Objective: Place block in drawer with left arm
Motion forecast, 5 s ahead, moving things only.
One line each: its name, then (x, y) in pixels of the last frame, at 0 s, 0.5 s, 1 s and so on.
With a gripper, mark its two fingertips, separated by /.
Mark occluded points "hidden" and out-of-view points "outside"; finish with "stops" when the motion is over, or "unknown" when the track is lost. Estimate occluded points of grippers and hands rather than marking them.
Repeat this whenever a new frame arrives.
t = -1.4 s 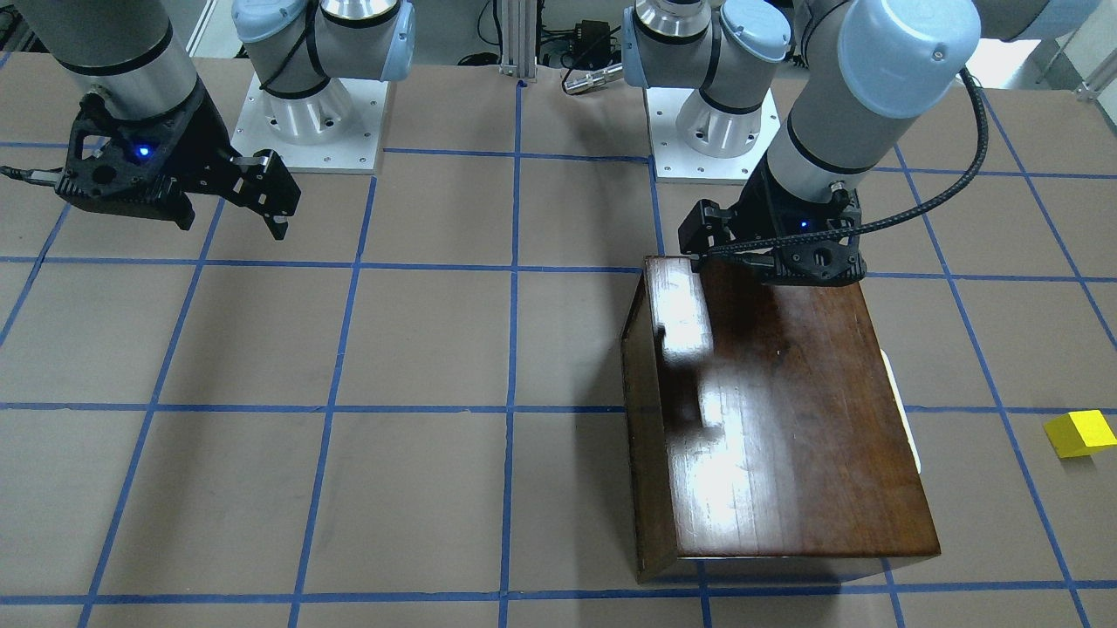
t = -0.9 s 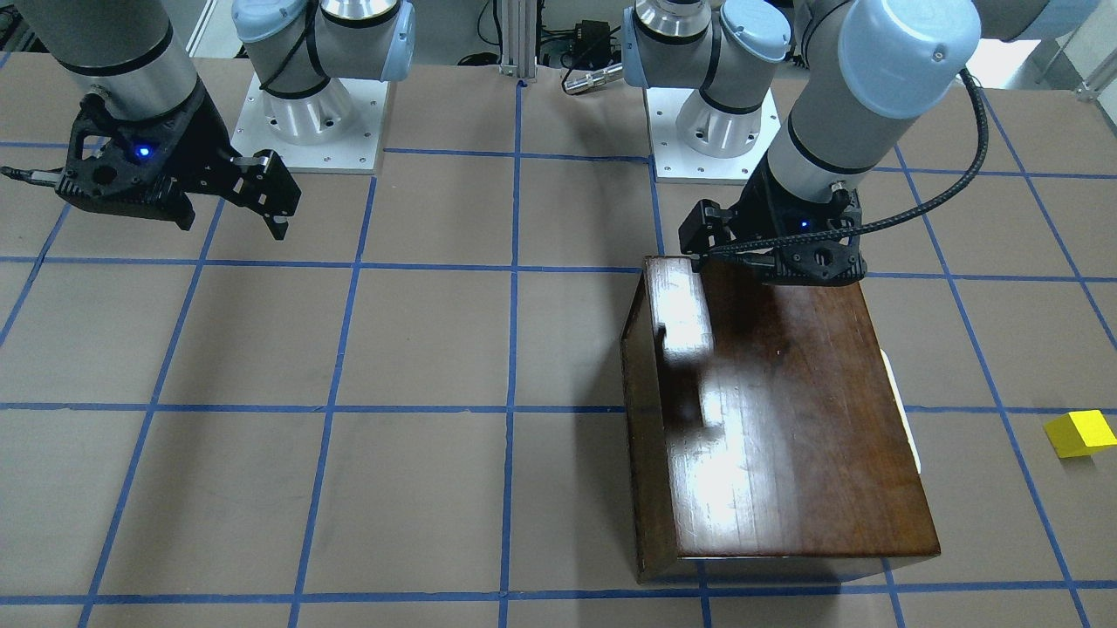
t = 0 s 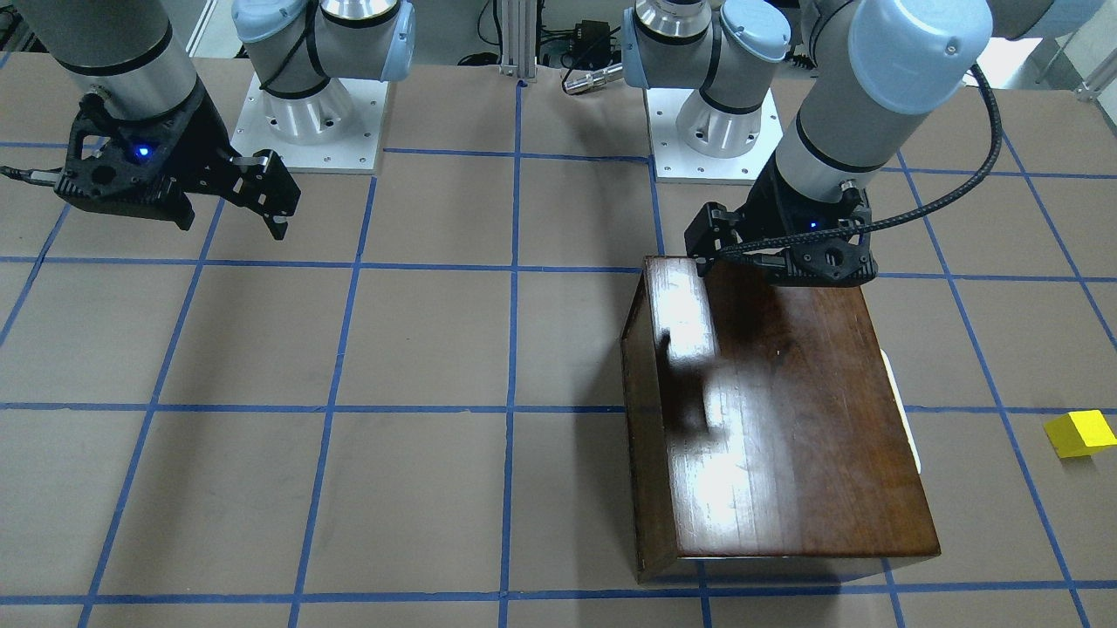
robot's left gripper: (779, 271)/(702, 271) (787, 272)/(710, 272) (821, 278)/(744, 282) (925, 300)/(850, 303) (1032, 332)/(960, 328) (1030, 391)/(968, 379) (978, 415)/(924, 398) (952, 423)/(903, 405) (937, 430)/(891, 412) stops

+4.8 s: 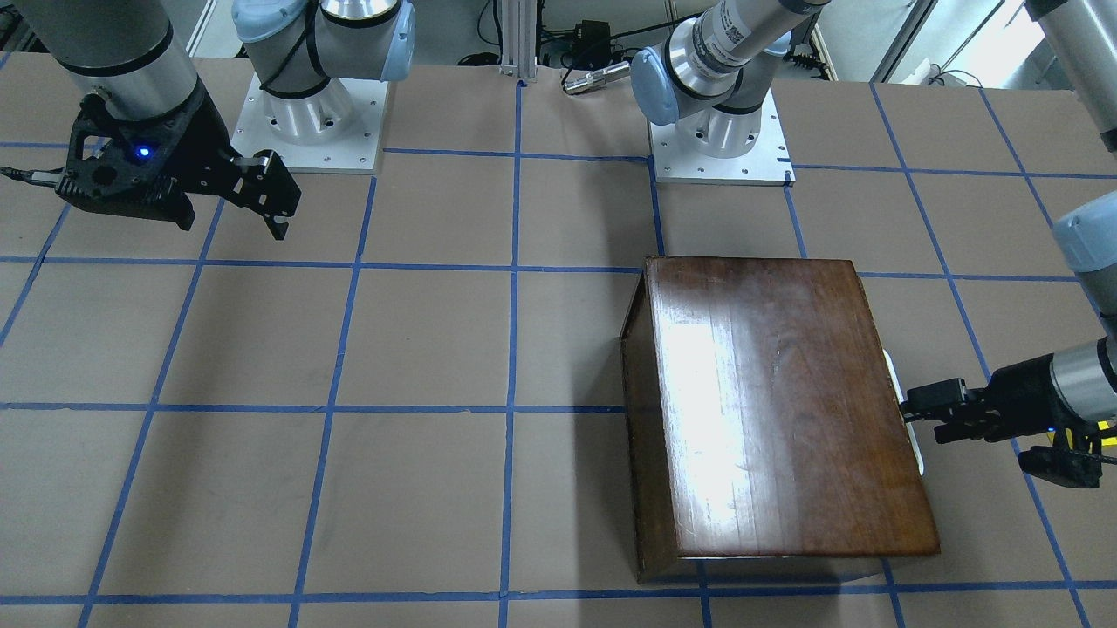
wooden drawer with white handle: (794, 415) (804, 415) (814, 415) (824, 415) (837, 415) (850, 415) (863, 415) (886, 417) (897, 417) stops
robot's left gripper: (931, 435)/(886, 419) (946, 436)/(897, 420) (958, 438)/(907, 421) (967, 441)/(915, 421) (986, 446)/(931, 425) (1002, 451)/(946, 429) (1022, 454)/(964, 431) (1041, 458)/(983, 433) (1057, 458)/(997, 433) (1068, 454)/(1007, 429) outside/(1069, 426)

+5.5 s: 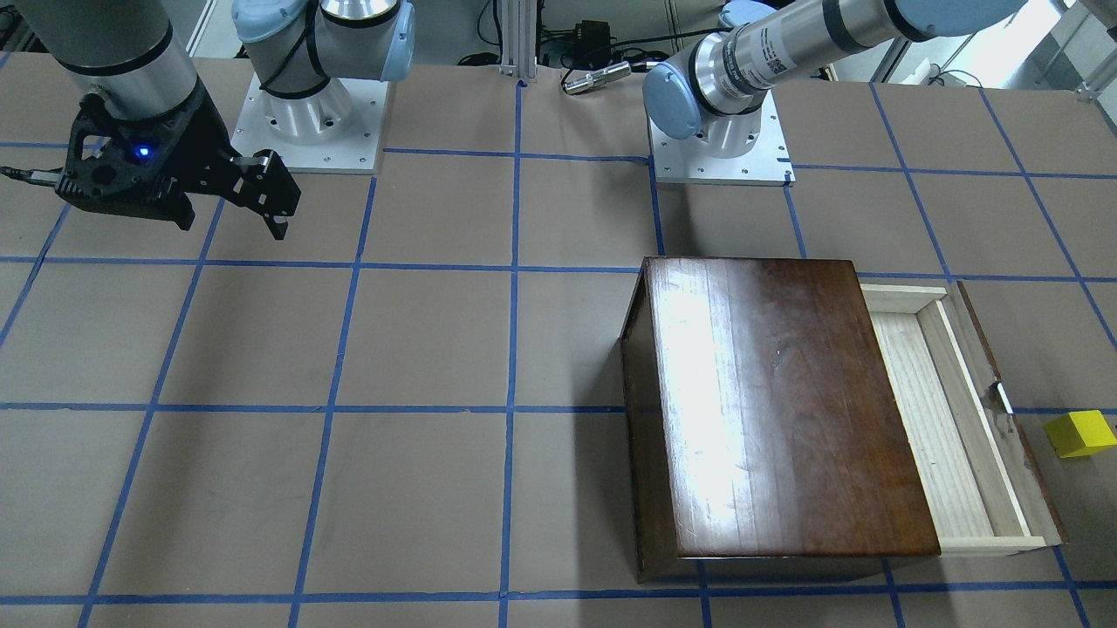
yellow block: (1080, 433) (1080, 433) (1081, 433) (1094, 427) (1108, 422) (1115, 411) (1094, 403) (1032, 413) (969, 423) (948, 430) (940, 435)
robot's left gripper: outside outside/(1093, 442) outside/(1073, 442) (1110, 440)/(1063, 441) outside/(1096, 436) outside outside/(1108, 419) (1038, 427)/(994, 428) (978, 434)/(939, 434) (949, 448)/(913, 448) (979, 437)/(916, 438)

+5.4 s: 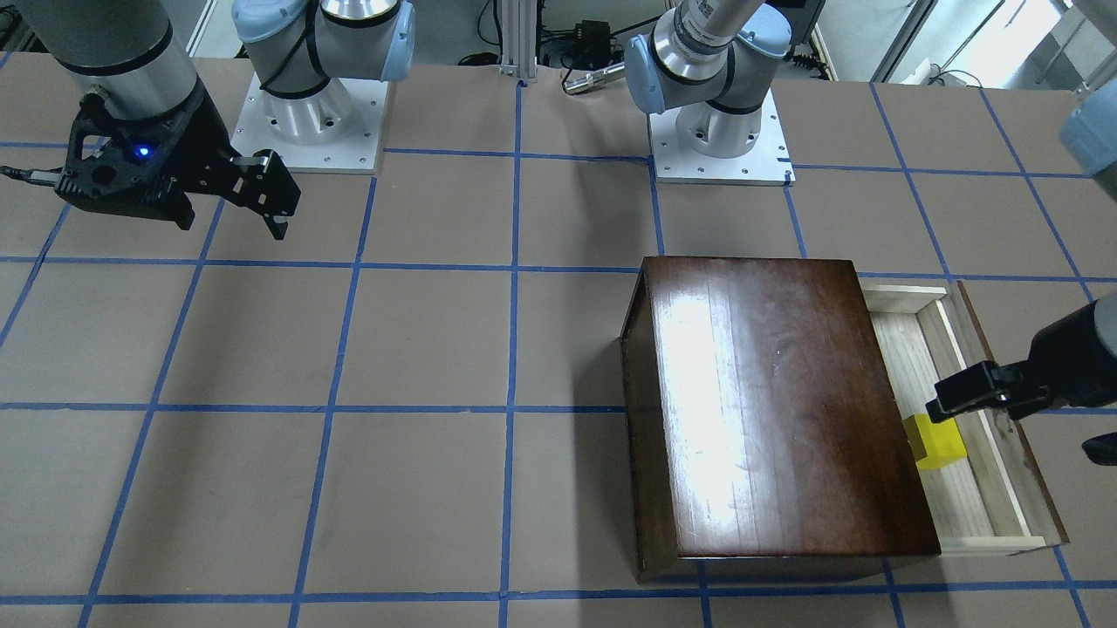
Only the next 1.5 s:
robot's left gripper: (1004, 411)/(931, 414) (954, 366)/(869, 366) (854, 325)/(771, 320) (808, 274)/(729, 270)

